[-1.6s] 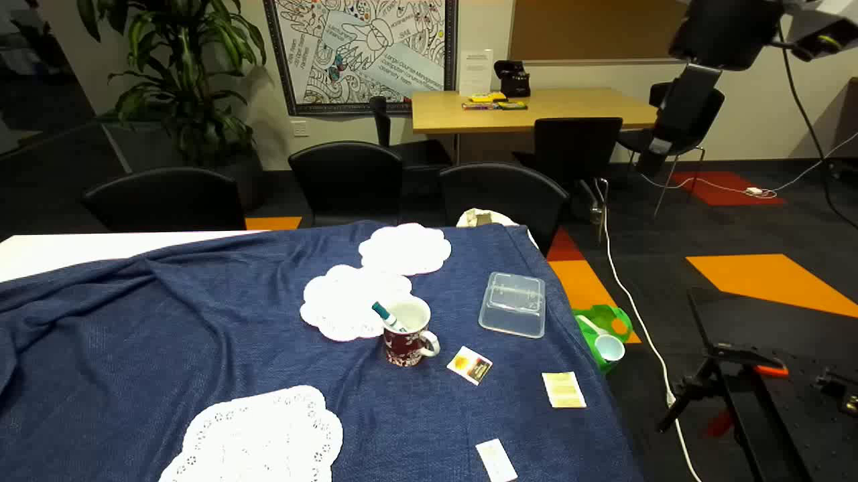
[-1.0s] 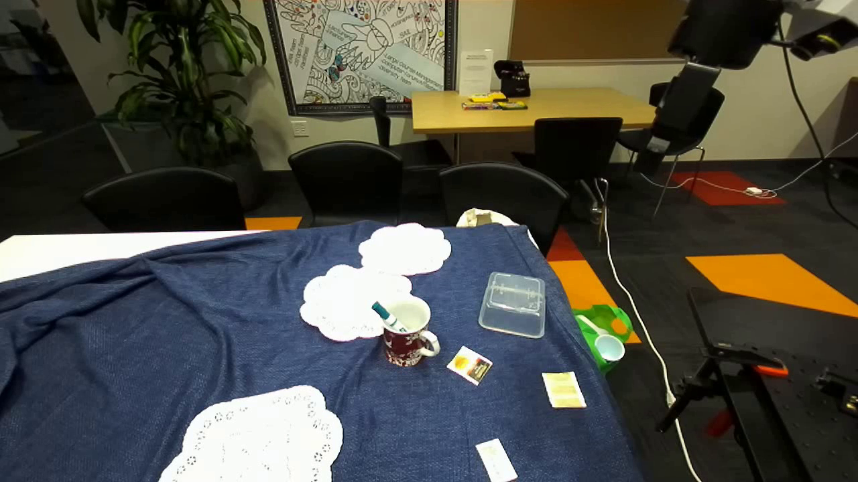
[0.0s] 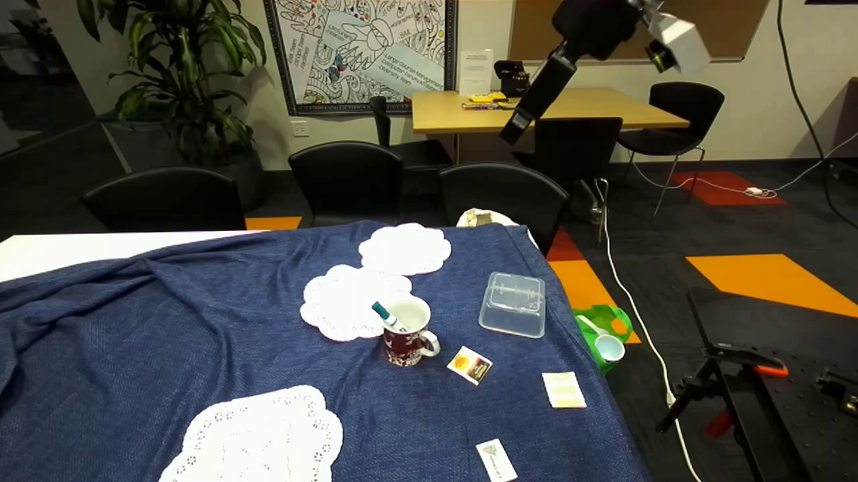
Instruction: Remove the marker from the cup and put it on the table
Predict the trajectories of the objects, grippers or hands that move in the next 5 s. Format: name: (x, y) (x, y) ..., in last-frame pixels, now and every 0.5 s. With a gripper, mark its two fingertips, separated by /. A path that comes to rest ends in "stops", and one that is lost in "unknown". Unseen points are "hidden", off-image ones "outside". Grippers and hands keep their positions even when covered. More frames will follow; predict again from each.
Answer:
gripper: (518, 115)/(507, 137) (487, 174)/(474, 203) (480, 207)/(468, 239) (473, 210)/(460, 241) (446, 237)/(432, 268) (431, 256)/(424, 276) (425, 280)/(420, 299) (420, 292)/(415, 308) (411, 300)/(406, 316) (402, 306)/(397, 321) (396, 315)/(392, 326)

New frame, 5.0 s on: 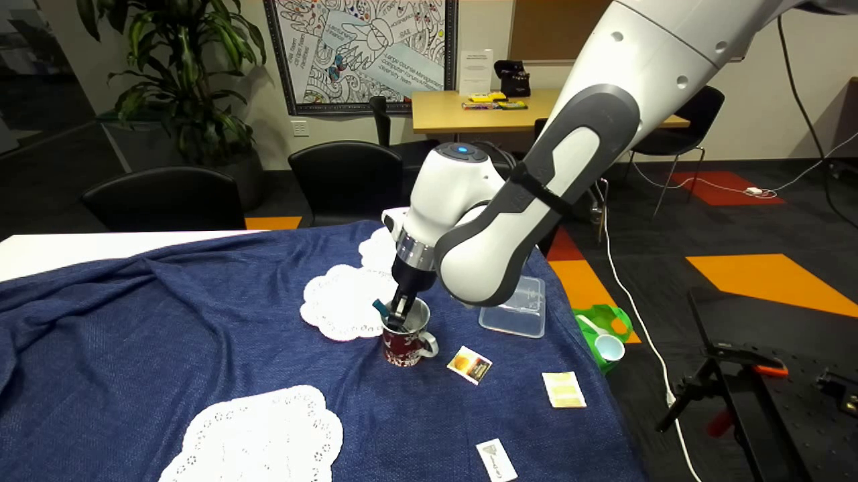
teal and white marker: (395, 325) (392, 303) (388, 281) (402, 201) (409, 189) (418, 193) (431, 207) (432, 233) (429, 261) (421, 287) (422, 287)
gripper: (396, 315)/(392, 326) (393, 315)/(390, 323) (385, 279)/(382, 287) (401, 193)/(395, 198) (408, 181)/(403, 186) (419, 185)/(413, 190) (436, 200)/(429, 203) (434, 226)/(428, 229) (434, 249)/(425, 253) (433, 238)/(406, 250) (427, 182)/(393, 198)

